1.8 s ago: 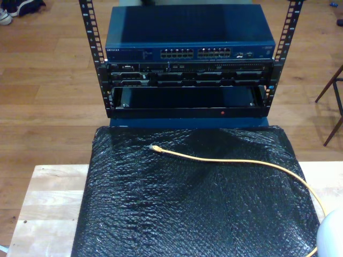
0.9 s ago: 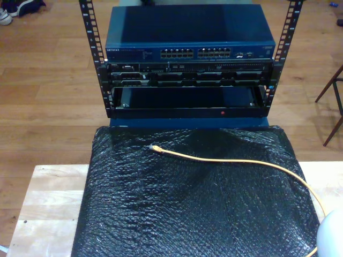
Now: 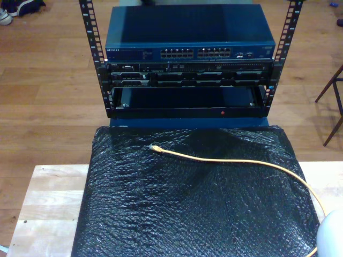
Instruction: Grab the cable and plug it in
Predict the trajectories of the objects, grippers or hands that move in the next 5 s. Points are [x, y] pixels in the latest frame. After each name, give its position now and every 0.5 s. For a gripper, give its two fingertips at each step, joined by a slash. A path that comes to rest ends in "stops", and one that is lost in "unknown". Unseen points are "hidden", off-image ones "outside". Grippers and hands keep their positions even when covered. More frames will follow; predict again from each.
left gripper: outside outside outside outside outside outside [42, 251]/[18, 256] [57, 240]/[34, 256] [65, 232]/[43, 256] stops

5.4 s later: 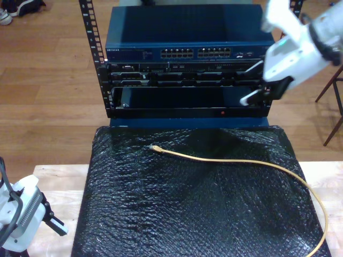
yellow ethernet cable: [263, 163] [263, 163] [263, 163] [263, 163] [263, 163] [263, 163] [263, 163] [263, 163] [263, 162] [266, 161] [275, 165]
left gripper: [66, 233]/[43, 256] [66, 234]/[44, 256] [67, 235]/[44, 256] [68, 236]/[44, 256] [68, 236]/[44, 256] [68, 236]/[44, 256] [68, 236]/[44, 256] [68, 236]/[44, 256] [68, 235]/[45, 256] [73, 230]/[51, 255] [94, 207]/[78, 244]
right gripper: [244, 74]/[241, 102] [210, 100]/[206, 126] [178, 124]/[174, 150] [160, 139]/[156, 167] [162, 140]/[157, 165] [163, 143]/[160, 162] [163, 145]/[161, 159] [163, 148]/[161, 156] [162, 143]/[160, 153] [167, 140]/[165, 151] [196, 146]/[194, 157]

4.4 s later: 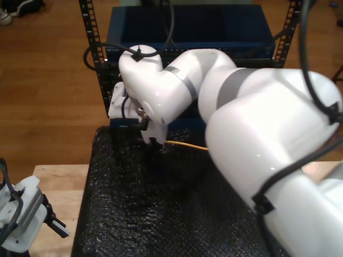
yellow ethernet cable: [264, 160] [273, 164] [280, 169] [280, 173] [277, 175] [274, 173] [270, 173] stops
left gripper: [69, 235]/[46, 256] [90, 212]/[72, 246] [122, 185]/[109, 226] [157, 155]/[148, 193] [167, 135]/[160, 171] [172, 130]/[166, 166] [174, 133]/[169, 165] [176, 138]/[173, 161] [176, 142]/[174, 157] [175, 143]/[174, 154] [175, 146]/[173, 156]
right gripper: [161, 139]/[159, 150] [190, 145]/[188, 156] [209, 149]/[208, 160] [209, 151]/[211, 163] [203, 150]/[205, 162] [193, 145]/[194, 157] [185, 145]/[185, 157] [184, 145]/[184, 157] [183, 146]/[184, 157] [183, 146]/[184, 158] [178, 146]/[181, 165]

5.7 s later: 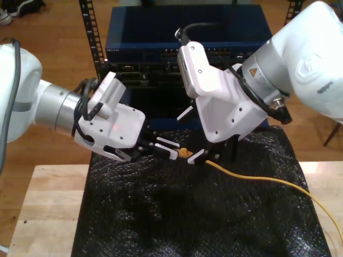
yellow ethernet cable: [272, 179] [265, 178] [263, 178] [254, 177] [246, 178] [239, 182] [231, 184] [229, 177] [228, 172] [227, 170] [227, 168]
left gripper: [179, 146]/[176, 156] [160, 132]/[158, 140] [155, 122]/[153, 127] [149, 119]/[145, 124] [143, 116]/[137, 120] [139, 115]/[134, 119] [136, 115]/[131, 118] [133, 114]/[128, 118] [130, 113]/[125, 117] stops
right gripper: [177, 119]/[189, 161] [181, 101]/[193, 150] [173, 103]/[188, 156] [158, 94]/[172, 145] [145, 86]/[157, 137] [138, 92]/[148, 135] [132, 100]/[140, 136] [133, 97]/[140, 131] [134, 98]/[140, 126] [134, 100]/[139, 124] [133, 101]/[137, 123]

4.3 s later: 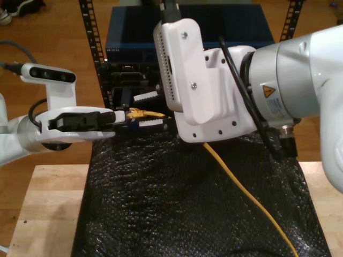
yellow ethernet cable: [227, 170] [227, 168] [228, 167] [229, 165] [231, 164] [232, 164] [250, 159] [279, 152] [302, 167] [304, 175] [305, 182]
left gripper: [129, 113]/[124, 117] [129, 113]/[124, 117] [129, 113]/[123, 117] [129, 114]/[123, 117] [129, 114]/[124, 118] [135, 108]/[101, 119] [140, 103]/[107, 115] [146, 96]/[129, 109] [118, 127]/[107, 156] [38, 166]/[17, 203] outside
right gripper: [134, 99]/[139, 124] [133, 101]/[138, 123] [133, 102]/[136, 122] [133, 104]/[135, 121] [133, 106]/[135, 120] [132, 107]/[135, 121] [159, 103]/[160, 115] [202, 95]/[203, 107] [240, 126]/[240, 136] [243, 138]/[243, 148] [243, 144]/[243, 154]

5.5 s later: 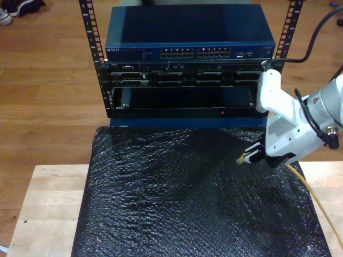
yellow ethernet cable: [304, 183] [304, 183] [304, 185] [306, 180] [303, 173] [297, 164] [301, 155] [307, 155] [308, 153] [308, 154] [310, 158]
right gripper: [245, 150]/[246, 160] [248, 156]/[248, 166] [249, 159]/[249, 168] [253, 151]/[253, 160] [249, 131]/[249, 140] [244, 97]/[244, 106] [248, 71]/[247, 80] [253, 59]/[251, 67] [254, 53]/[250, 61] [253, 54]/[250, 62] [259, 60]/[256, 67]

